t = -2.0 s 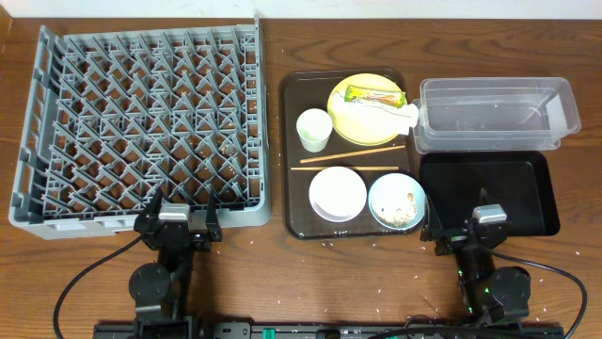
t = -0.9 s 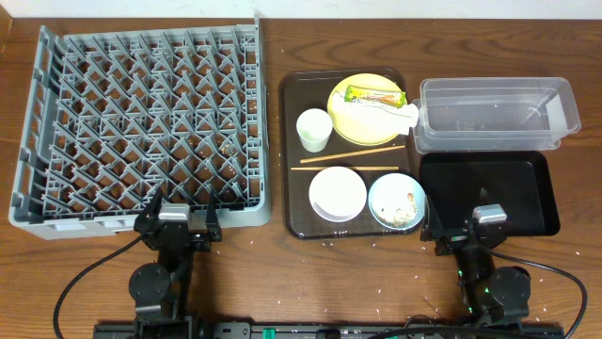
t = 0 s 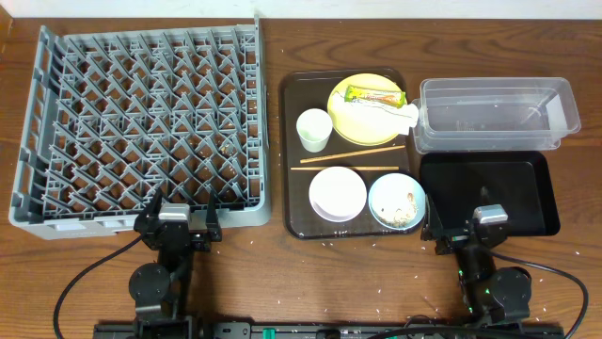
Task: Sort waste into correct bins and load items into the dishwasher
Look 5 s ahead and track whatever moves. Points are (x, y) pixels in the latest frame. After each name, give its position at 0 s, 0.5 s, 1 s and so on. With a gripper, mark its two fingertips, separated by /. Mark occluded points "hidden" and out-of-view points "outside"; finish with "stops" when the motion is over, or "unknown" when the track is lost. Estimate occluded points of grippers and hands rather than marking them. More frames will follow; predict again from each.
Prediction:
green and yellow snack wrapper: (375, 96) (375, 96) (375, 96) (375, 96) (375, 96) (375, 97) (373, 99) (395, 100) (475, 84) (486, 108) (486, 123)
white paper napkin: (379, 113) (379, 113) (379, 113) (379, 113) (379, 113) (379, 113) (381, 115) (395, 111) (460, 83) (467, 102) (467, 118)
robot's right gripper: (429, 195)/(481, 189) (431, 192)/(483, 186) (439, 151)/(498, 142) (405, 95)/(454, 72) (376, 93)/(408, 73) (354, 105)/(377, 78) (362, 114)/(374, 98) (371, 93)/(371, 93) (505, 72)/(508, 77) (501, 89)/(507, 114) (502, 55)/(539, 92)

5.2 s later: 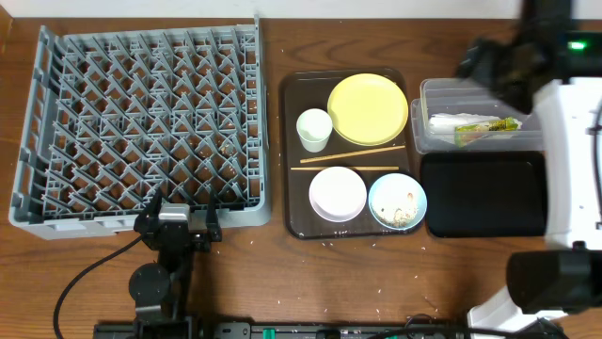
pinkish white bowl: (338, 194) (338, 194) (338, 194) (338, 194) (346, 210) (336, 207) (322, 201) (318, 205) stops
light blue bowl: (397, 201) (397, 201) (397, 201) (397, 201) (396, 202) (396, 200) (399, 194) (420, 181) (464, 171) (484, 181) (501, 182)
rice and food scraps: (398, 206) (398, 206) (398, 206) (398, 206) (397, 208) (397, 205) (400, 200) (411, 190) hidden hidden (492, 216)
robot's right gripper: (456, 73)/(501, 95) (365, 152)/(399, 152) (375, 184)/(393, 185) (365, 207)/(383, 201) (372, 219)/(375, 218) (370, 211)/(371, 211) (375, 213)/(375, 213) (395, 185)/(395, 185) (443, 176)/(443, 176) (473, 177)/(473, 177) (495, 176)/(495, 176)

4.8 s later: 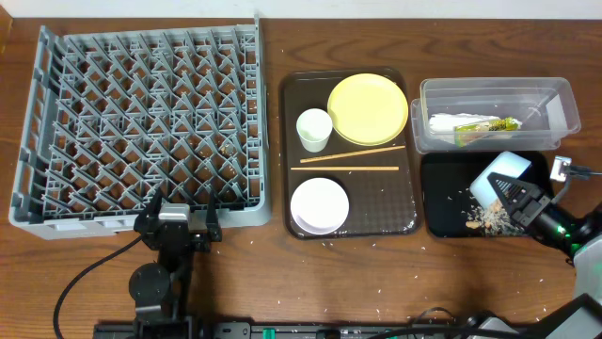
light blue bowl: (499, 180) (503, 185) (507, 187) (510, 190) (459, 184) (409, 178) (394, 195) (392, 201) stops
robot's right gripper: (492, 176)/(492, 176) (503, 177)/(503, 177) (517, 179)/(517, 179) (517, 178)/(517, 178) (471, 156)/(471, 156) (382, 171)/(382, 171) (368, 204)/(368, 204) (362, 205)/(372, 204) (338, 112)/(375, 106) (327, 122)/(349, 121) (325, 134)/(325, 134)

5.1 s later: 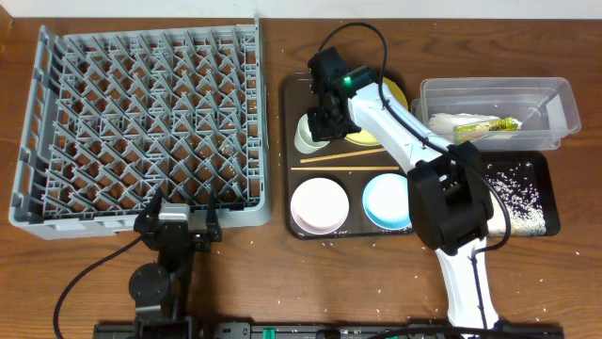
white cup: (312, 133) (328, 114) (343, 95) (328, 102) (311, 111) (292, 126) (268, 152) (265, 152) (265, 152) (264, 147) (238, 128)
robot's left gripper: (162, 190)/(210, 192) (165, 188)/(216, 192) (172, 178)/(217, 177) (216, 127)/(238, 116) (261, 164)/(259, 131) (259, 163)/(256, 137) (262, 166)/(259, 144) (263, 166)/(260, 149) (263, 165)/(260, 151) (261, 160)/(259, 150) (227, 138)/(225, 128)
robot's right gripper: (325, 134)/(325, 134) (345, 111)/(345, 111) (355, 97)/(355, 97) (351, 91)/(351, 91) (316, 100)/(316, 100) (283, 131)/(283, 131) (262, 151)/(262, 151) (260, 148)/(260, 148) (259, 151)/(259, 151) (258, 155)/(261, 148) (303, 120)/(322, 117)

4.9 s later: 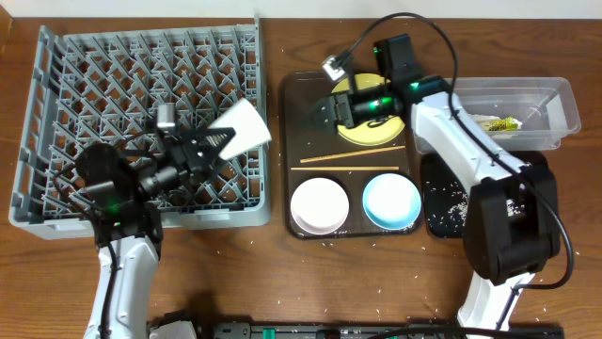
white cup: (241, 129) (220, 121) (214, 132) (229, 170) (238, 186) (241, 187) stops
robot's left gripper: (232, 140)/(230, 131) (214, 136)/(214, 121) (200, 146)/(211, 126) (210, 181)/(235, 167) (220, 193)/(245, 181) (216, 192)/(250, 176) (216, 184)/(253, 167) (197, 148)/(239, 130) (175, 147)/(220, 128) stops
robot's right gripper: (300, 120)/(316, 117) (328, 111)/(363, 101) (335, 109)/(375, 96) (336, 108)/(376, 96) (330, 112)/(370, 98) (330, 112)/(370, 98) (332, 111)/(371, 98) (348, 98)/(382, 94) (343, 67)/(379, 62) (340, 110)/(356, 106) (329, 133)/(342, 127)

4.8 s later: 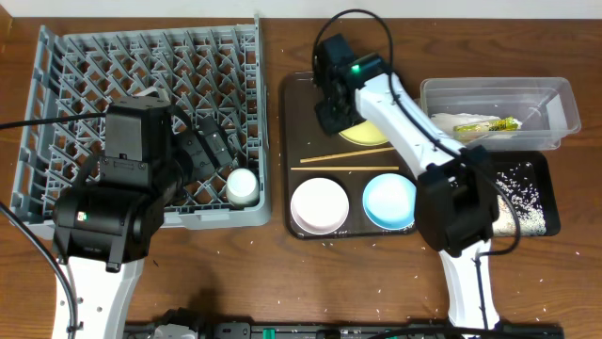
pinkish white bowl: (320, 205) (320, 205) (320, 205) (320, 205) (320, 205) (320, 205) (320, 205) (320, 205) (322, 205) (327, 195) (300, 156)
robot's left gripper: (171, 150)/(223, 128) (171, 150)/(223, 128) (171, 150)/(223, 128) (171, 150)/(223, 129) (176, 154)/(227, 133) (235, 159)/(277, 148) (281, 173)/(322, 176) (289, 169)/(324, 186) (296, 188)/(319, 199) (310, 200)/(311, 200) (300, 161)/(302, 161)
robot's right gripper: (330, 127)/(344, 121) (331, 133)/(344, 127) (332, 148)/(345, 143) (340, 147)/(358, 142) (396, 120)/(419, 119) (508, 99)/(561, 122) (526, 100)/(578, 128) stops

